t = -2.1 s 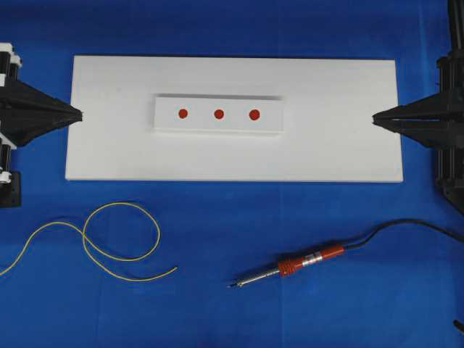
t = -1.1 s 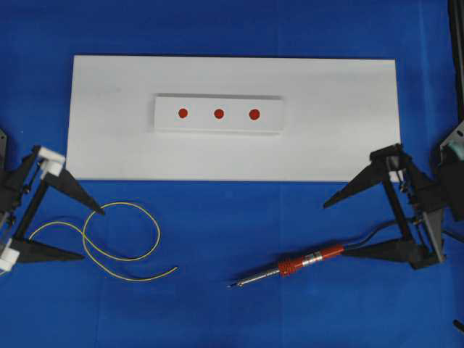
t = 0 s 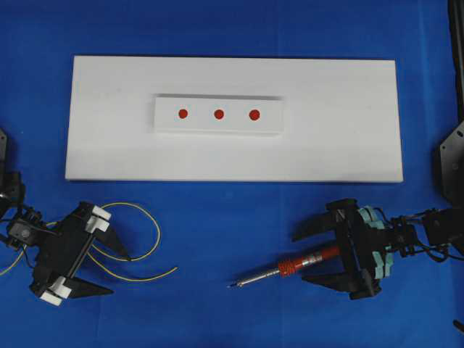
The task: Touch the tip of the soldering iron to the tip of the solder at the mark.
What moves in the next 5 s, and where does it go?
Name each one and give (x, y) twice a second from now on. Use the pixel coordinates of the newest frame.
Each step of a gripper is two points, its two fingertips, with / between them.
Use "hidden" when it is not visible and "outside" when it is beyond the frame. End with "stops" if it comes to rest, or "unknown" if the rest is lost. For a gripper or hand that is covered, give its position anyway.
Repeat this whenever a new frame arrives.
red soldering iron: (294, 265) (294, 265) (294, 268) (294, 270) (297, 276) (299, 241) (298, 175) (298, 130) (299, 118) stops
yellow solder wire: (96, 246) (96, 246) (96, 248) (96, 250) (95, 252) (96, 241) (98, 220) (99, 206) (97, 202) (93, 201) (93, 202)
robot's left gripper: (126, 260)/(105, 297) (123, 273)/(106, 299) (120, 280)/(115, 287) (123, 285)/(120, 290) (123, 294)/(121, 299) (128, 283)/(125, 288) (155, 196)/(155, 201) (163, 131)/(163, 136) (164, 125)/(165, 130) (150, 129)/(150, 134) (148, 139)/(149, 144)
robot's right gripper: (307, 281)/(299, 239) (305, 281)/(298, 244) (300, 267)/(299, 261) (300, 270)/(298, 264) (305, 277)/(303, 271) (307, 281)/(305, 274) (300, 192)/(300, 186) (304, 131)/(305, 125) (305, 127)/(306, 121) stops

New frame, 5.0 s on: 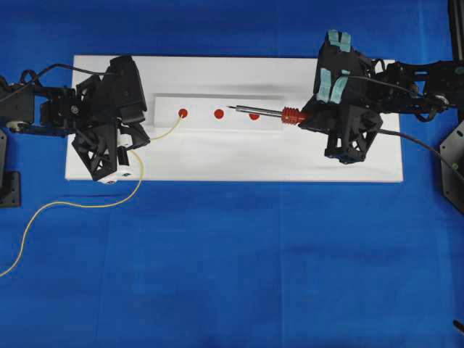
red soldering iron: (297, 117) (286, 115) (254, 113) (245, 115) (245, 115) (247, 114) (249, 111) (246, 115) stops
robot's right gripper: (302, 125)/(303, 119) (291, 123)/(292, 117) (258, 120)/(259, 115) (250, 122)/(251, 117) (249, 123)/(251, 117) (251, 119)/(253, 114) (252, 118)/(254, 113) (250, 123)/(251, 117) stops

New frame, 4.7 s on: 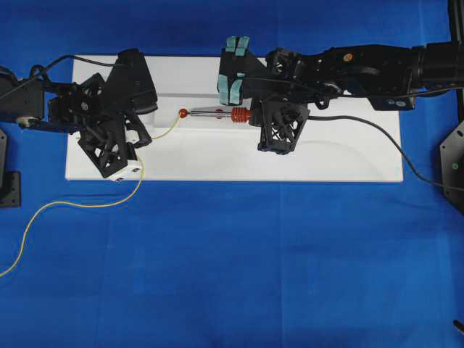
red soldering iron: (246, 115) (246, 115) (246, 115) (246, 115) (257, 113) (290, 111) (301, 109) (303, 110) (296, 115) (288, 120) (284, 121)
yellow solder wire: (93, 202) (93, 201) (92, 201) (79, 194) (74, 191) (74, 191) (79, 190) (98, 189) (104, 189) stops
robot's left gripper: (150, 138)/(151, 142) (149, 139)/(150, 143) (150, 138)/(151, 142) (115, 131)/(116, 136) (107, 131)/(108, 136) (110, 132)/(111, 136) (142, 132)/(143, 136) (192, 140)/(194, 144) (195, 139)/(196, 143) (188, 141)/(189, 145) (188, 141)/(189, 145)
robot's right gripper: (250, 123)/(251, 117) (250, 123)/(251, 117) (250, 123)/(251, 117) (250, 123)/(251, 117) (255, 121)/(256, 116) (305, 122)/(306, 117) (307, 117)/(309, 111) (308, 118)/(310, 113) (303, 124)/(305, 118) (293, 127)/(294, 122) (289, 127)/(290, 122)

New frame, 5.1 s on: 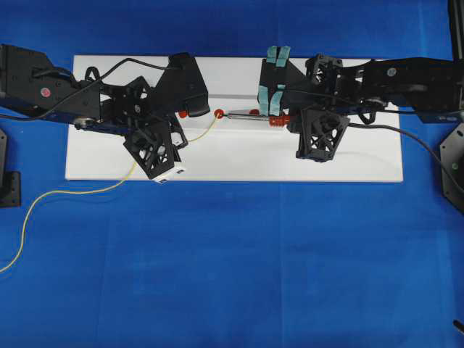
red soldering iron: (283, 121) (283, 121) (283, 121) (283, 121) (283, 121) (283, 121) (283, 121) (296, 117) (320, 117) (332, 117) (330, 118)
yellow solder wire: (103, 189) (103, 189) (103, 189) (103, 189) (103, 189) (102, 189) (90, 189) (83, 190) (86, 190) (99, 188) (116, 185)
robot's left gripper: (188, 141)/(189, 145) (188, 141)/(189, 145) (188, 141)/(189, 145) (188, 141)/(189, 146) (188, 141)/(189, 146) (188, 141)/(189, 145) (161, 134)/(163, 138) (159, 133)/(160, 137) (159, 133)/(160, 137) (200, 138)/(201, 142) (224, 145)/(225, 149)
robot's right gripper: (289, 128)/(291, 122) (289, 127)/(290, 122) (289, 127)/(290, 122) (289, 128)/(290, 122) (289, 128)/(290, 122) (289, 128)/(290, 122) (288, 127)/(290, 122) (300, 125)/(301, 119) (339, 126)/(340, 120) stops

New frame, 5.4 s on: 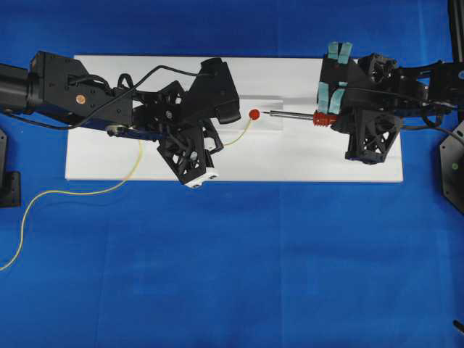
red soldering iron: (328, 119) (322, 121) (320, 121) (319, 121) (319, 122) (318, 122) (318, 122) (318, 122) (318, 122) (318, 119) (317, 161)
yellow solder wire: (117, 185) (117, 184) (117, 184) (117, 184) (117, 184) (117, 184) (117, 184) (109, 186) (90, 189) (85, 192) (84, 201)
robot's left gripper: (224, 145)/(225, 149) (226, 141)/(227, 145) (225, 141)/(227, 145) (225, 141)/(226, 145) (225, 141)/(226, 145) (225, 142)/(227, 146) (225, 142)/(227, 146) (225, 140)/(226, 144) (174, 137)/(175, 142) (145, 139)/(146, 144) (142, 166)/(142, 171)
robot's right gripper: (334, 127)/(335, 122) (327, 129)/(329, 123) (326, 129)/(328, 124) (325, 129)/(326, 124) (325, 129)/(326, 124) (325, 129)/(326, 124) (325, 130)/(326, 124) (325, 130)/(326, 124) (325, 130)/(326, 125) (321, 128)/(322, 122) (324, 150)/(324, 144)

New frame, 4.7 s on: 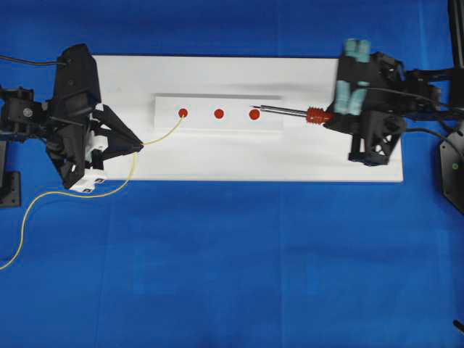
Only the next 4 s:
red soldering iron: (321, 117) (314, 191) (303, 254) (295, 270) stops
yellow solder wire: (83, 192) (85, 207) (92, 230) (94, 235) (94, 232) stops
robot's left gripper: (141, 143)/(142, 148) (136, 198)/(135, 203) (133, 269)/(131, 274) (140, 277)/(138, 282) (144, 257)/(128, 301) (124, 211)/(105, 258) (66, 138)/(54, 187) (62, 142)/(51, 188) (62, 142)/(51, 188)
robot's right gripper: (328, 125)/(329, 120) (319, 190)/(319, 183) (309, 269)/(308, 263) (300, 275)/(299, 269) (302, 297)/(295, 252) (327, 229)/(319, 179) (389, 165)/(388, 115) (378, 176)/(376, 134) (377, 175)/(376, 133)

